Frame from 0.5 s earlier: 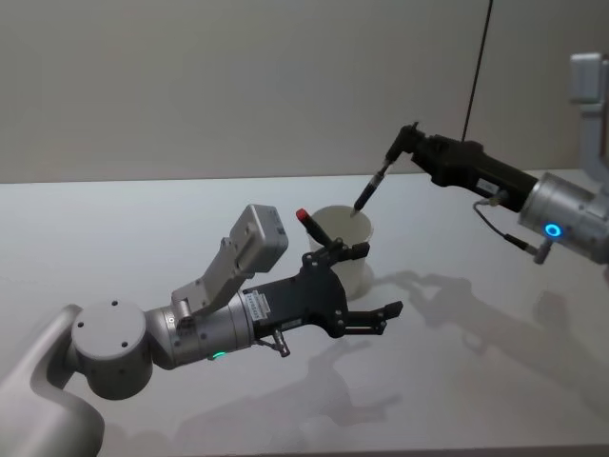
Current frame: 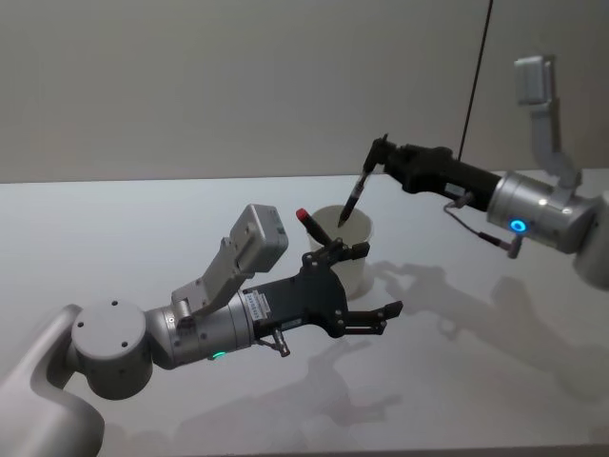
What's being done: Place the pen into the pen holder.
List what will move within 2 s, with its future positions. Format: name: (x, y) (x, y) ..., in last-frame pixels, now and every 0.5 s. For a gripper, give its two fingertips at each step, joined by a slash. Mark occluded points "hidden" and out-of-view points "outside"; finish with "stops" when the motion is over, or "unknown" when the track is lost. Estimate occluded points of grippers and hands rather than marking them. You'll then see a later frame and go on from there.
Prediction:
black pen: (363, 181) (348, 205) (324, 237) stops
robot's right gripper: (373, 153)/(378, 150) (351, 174)/(357, 171) (335, 186)/(356, 172) (329, 190)/(362, 168) (328, 190)/(361, 168)

